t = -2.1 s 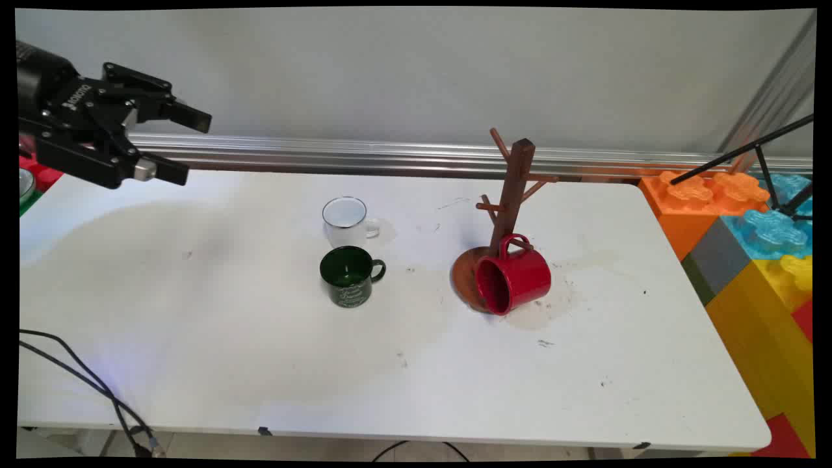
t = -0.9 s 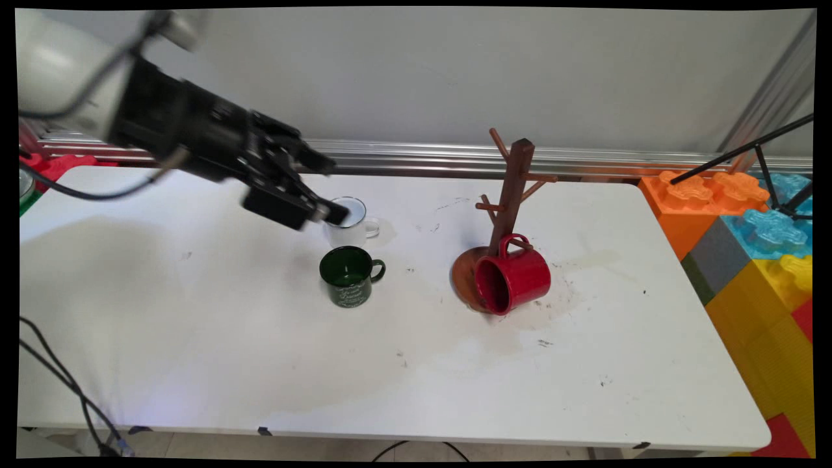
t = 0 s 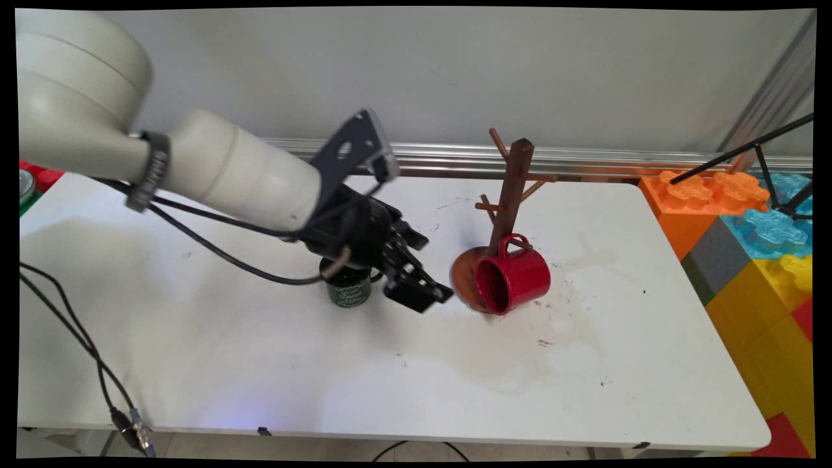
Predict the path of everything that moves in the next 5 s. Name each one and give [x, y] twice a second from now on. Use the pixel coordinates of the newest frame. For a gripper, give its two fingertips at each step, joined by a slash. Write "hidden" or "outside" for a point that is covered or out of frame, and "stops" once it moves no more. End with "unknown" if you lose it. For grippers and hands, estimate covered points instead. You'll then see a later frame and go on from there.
robot gripper: [450, 294]/[425, 242] [482, 313]/[454, 261] [487, 328]/[470, 272] [488, 340]/[480, 280] [493, 346]/[486, 284] [498, 343]/[485, 281] [501, 333]/[482, 277] [505, 328]/[480, 278] [508, 322]/[477, 278] [517, 326]/[484, 285] [530, 323]/[495, 286]

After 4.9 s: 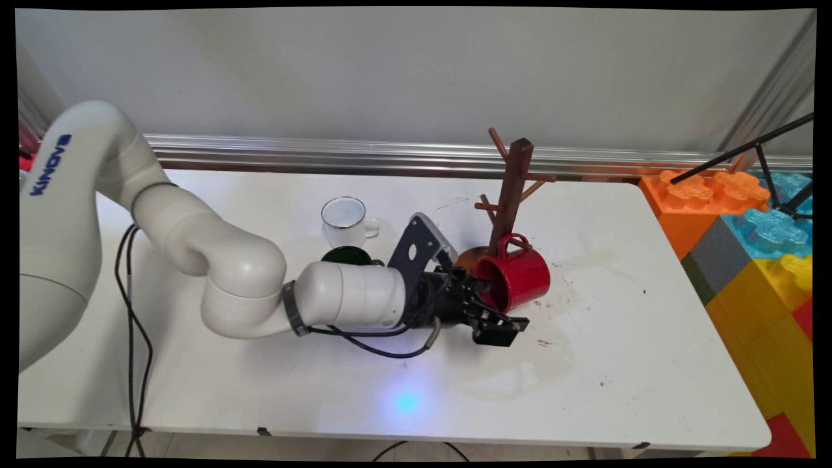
red mug: [514, 279] [514, 279] [517, 278] [521, 277] [525, 276] [529, 277] [537, 279] [539, 280] [539, 280] [537, 279] [519, 266]
robot gripper: [528, 322]/[494, 286] [541, 324]/[504, 286] [540, 315]/[513, 287] [538, 306]/[522, 289] [536, 298]/[531, 290] [541, 301]/[537, 294] [548, 306]/[544, 299] [549, 311]/[546, 302] [548, 314]/[545, 305] [545, 315]/[542, 305] [524, 304]/[521, 294]

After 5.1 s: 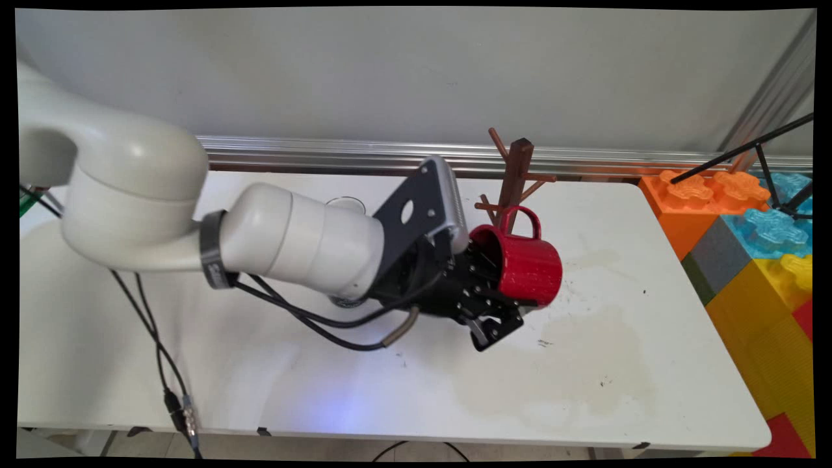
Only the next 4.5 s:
red mug: [516, 264] [472, 240] [405, 213] [403, 223] [382, 241] [354, 262] [338, 294] [338, 315] [345, 328] [347, 330]
robot gripper: [521, 303]/[519, 292] [472, 282]/[472, 271] [406, 254]/[405, 243] [398, 266]/[399, 254] [373, 283]/[374, 272] [342, 302]/[343, 291] [322, 330]/[324, 319] [321, 345]/[322, 334] [325, 355]/[328, 344] [329, 357]/[331, 347]

